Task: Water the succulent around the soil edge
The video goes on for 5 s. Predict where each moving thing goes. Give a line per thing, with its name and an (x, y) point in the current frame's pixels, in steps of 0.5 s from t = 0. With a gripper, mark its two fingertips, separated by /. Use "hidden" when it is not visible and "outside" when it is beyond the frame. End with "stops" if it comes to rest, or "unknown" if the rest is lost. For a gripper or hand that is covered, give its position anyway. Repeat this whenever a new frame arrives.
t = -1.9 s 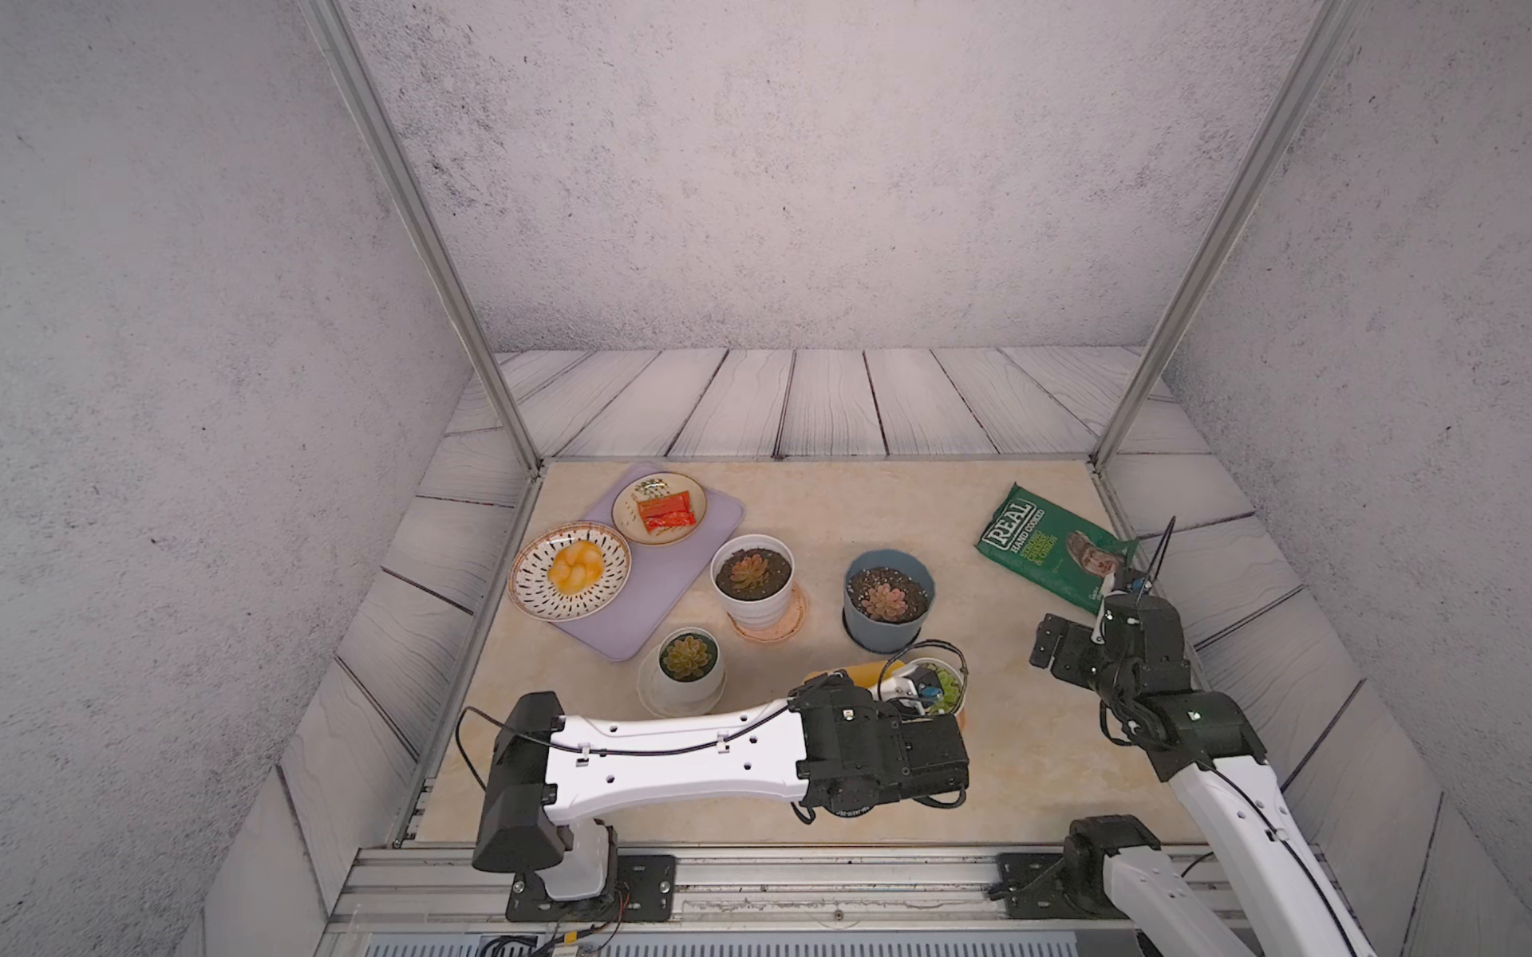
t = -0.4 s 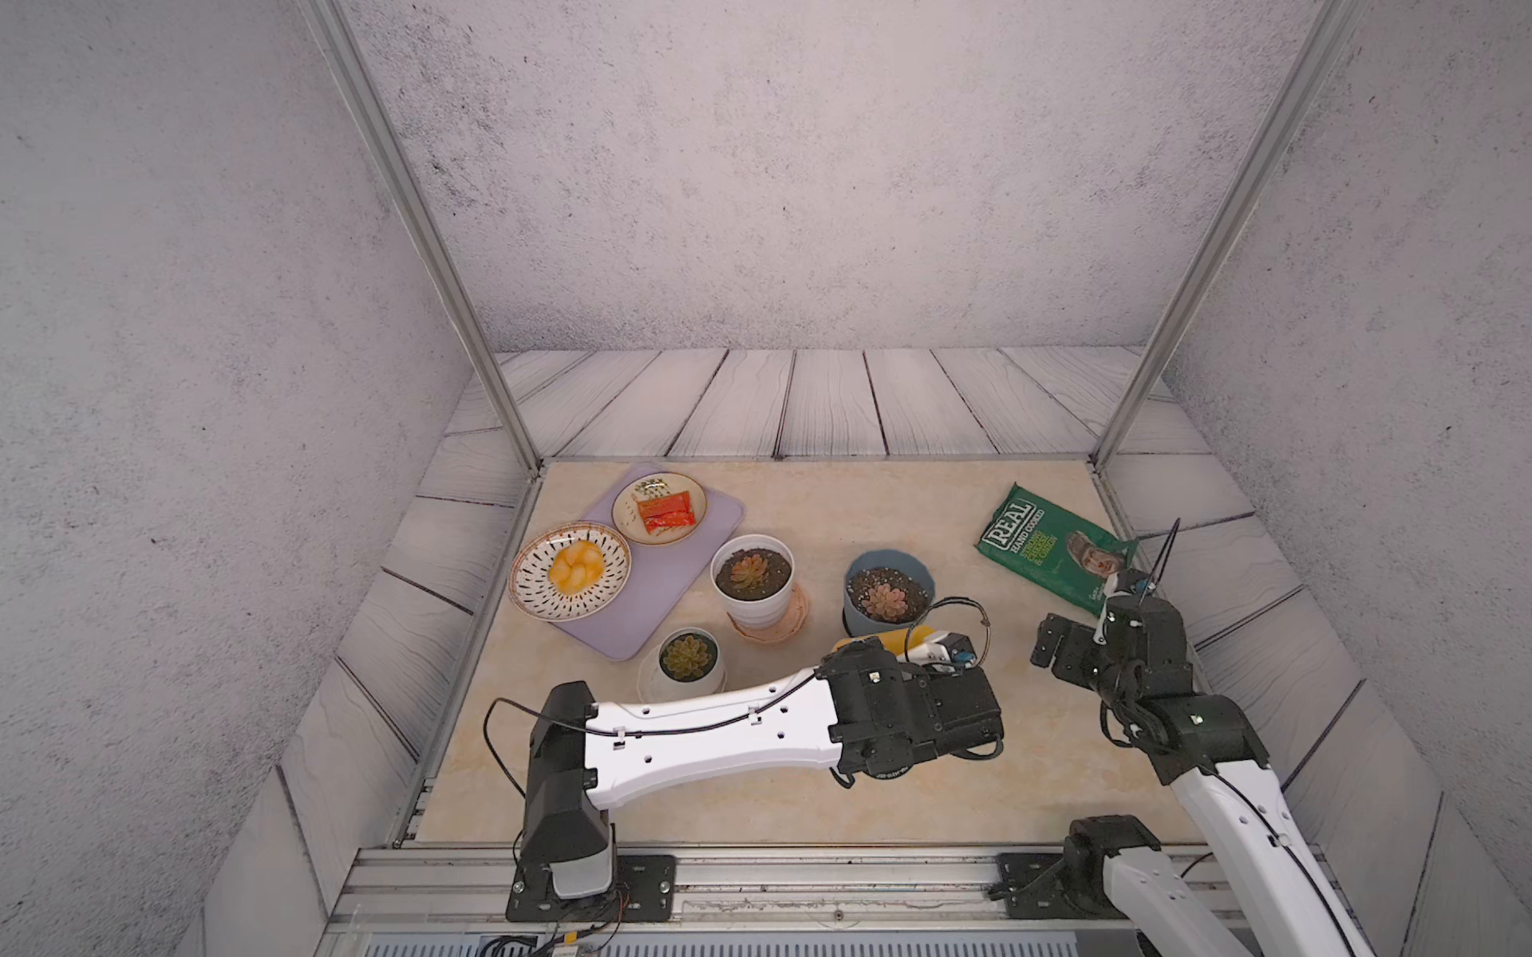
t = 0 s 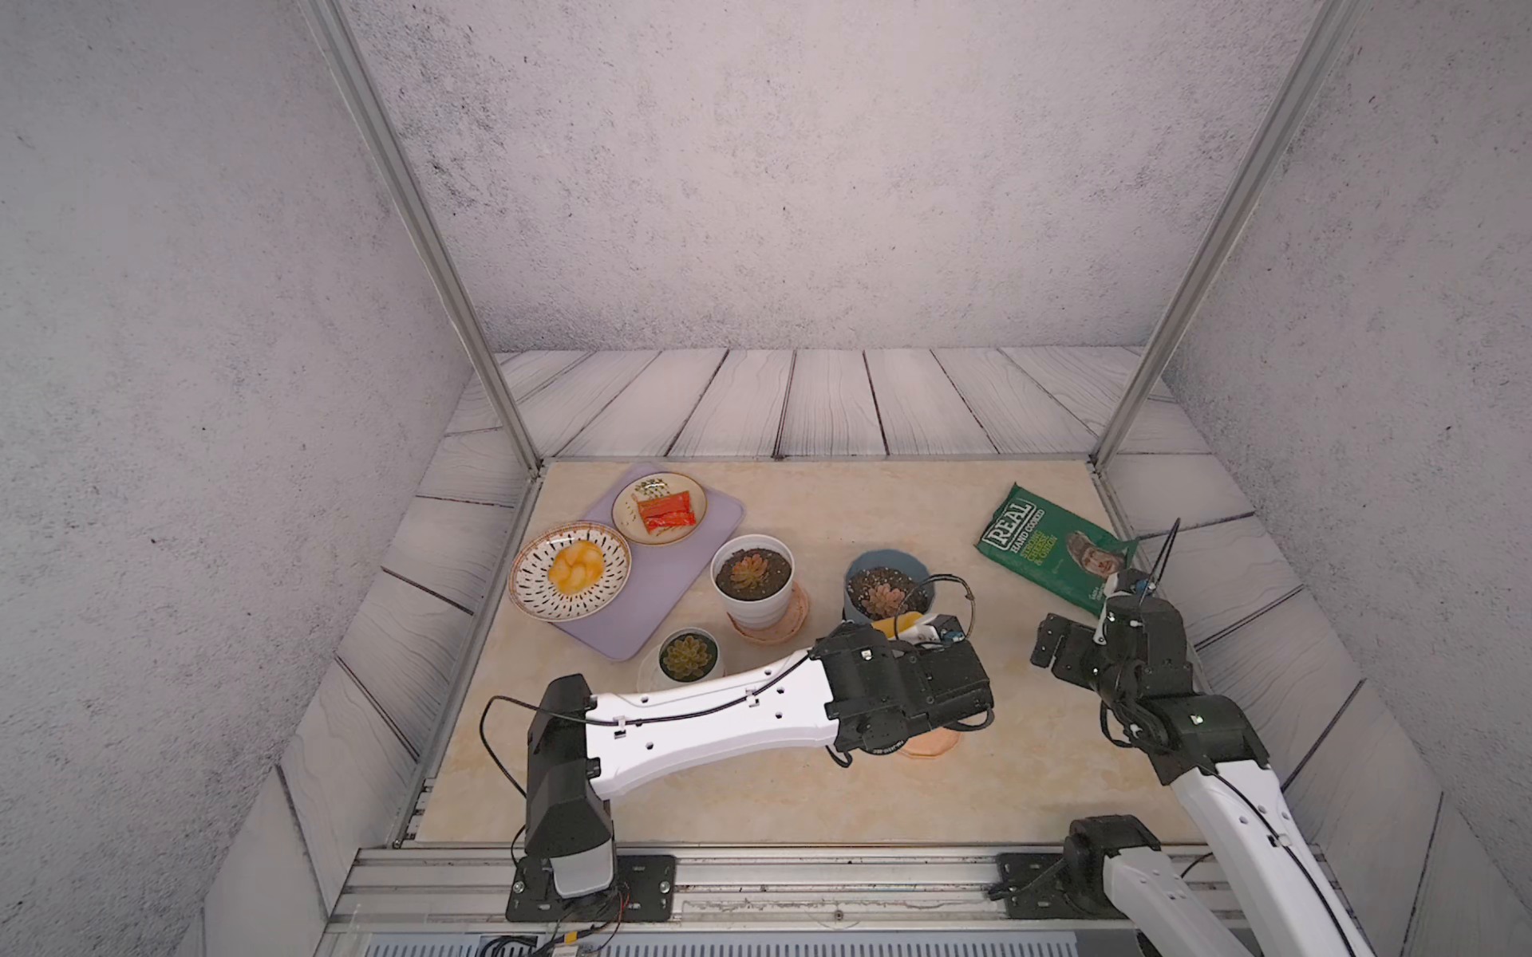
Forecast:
yellow watering can: (893, 653) (886, 656) (878, 663) (871, 668) (866, 677) (866, 687) (866, 694) (850, 675) (816, 667) (797, 674) (792, 679)
left gripper: (855, 653)/(859, 668) (850, 658)/(855, 672) (843, 665)/(847, 679) (835, 670)/(840, 684) (831, 677)/(835, 691) (828, 687)/(833, 701) (823, 696)/(831, 711) (807, 691)/(816, 706) (777, 690)/(790, 702) (764, 701)/(778, 710) (763, 708)/(777, 715)

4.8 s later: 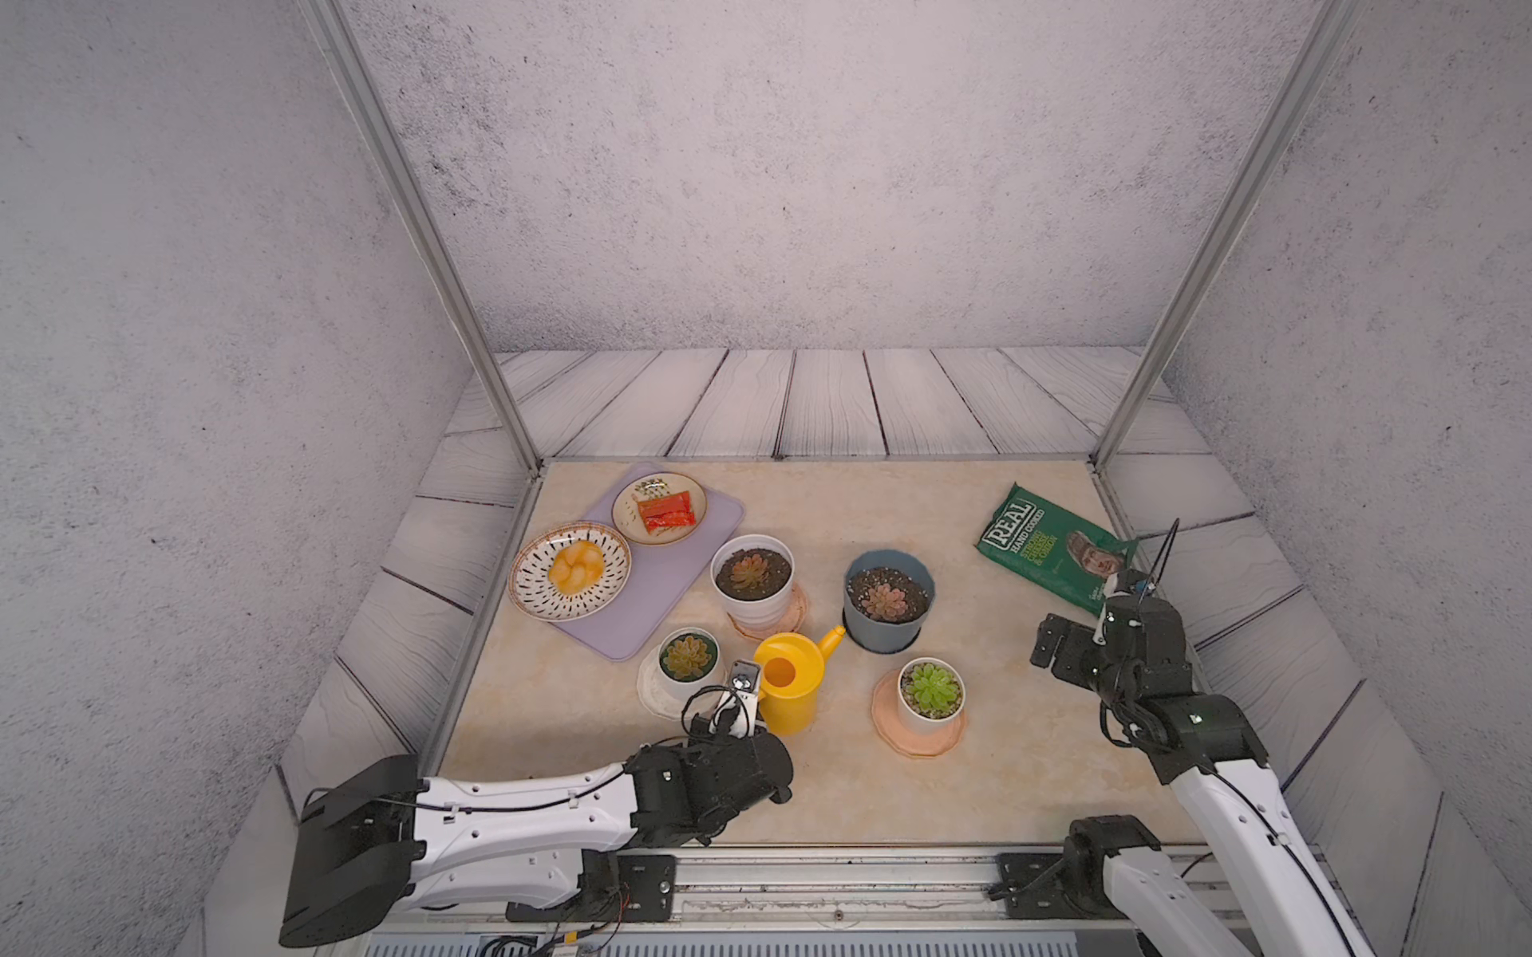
left gripper: (761, 708)/(775, 715) (766, 708)/(780, 715) (773, 711)/(788, 718) (776, 713)/(808, 723) (743, 700)/(792, 713) (684, 667)/(731, 677) (626, 634)/(671, 641) (597, 614)/(639, 618) (610, 613)/(649, 615) stops
right gripper: (1032, 660)/(1049, 615) (1032, 660)/(1049, 615) (1032, 660)/(1049, 615) (1031, 659)/(1048, 614) (1029, 660)/(1046, 614) (1027, 664)/(1045, 618) (1025, 668)/(1044, 622) (1021, 665)/(1038, 621) (1012, 653)/(1025, 612) (1004, 642)/(1014, 601) (997, 631)/(1005, 590)

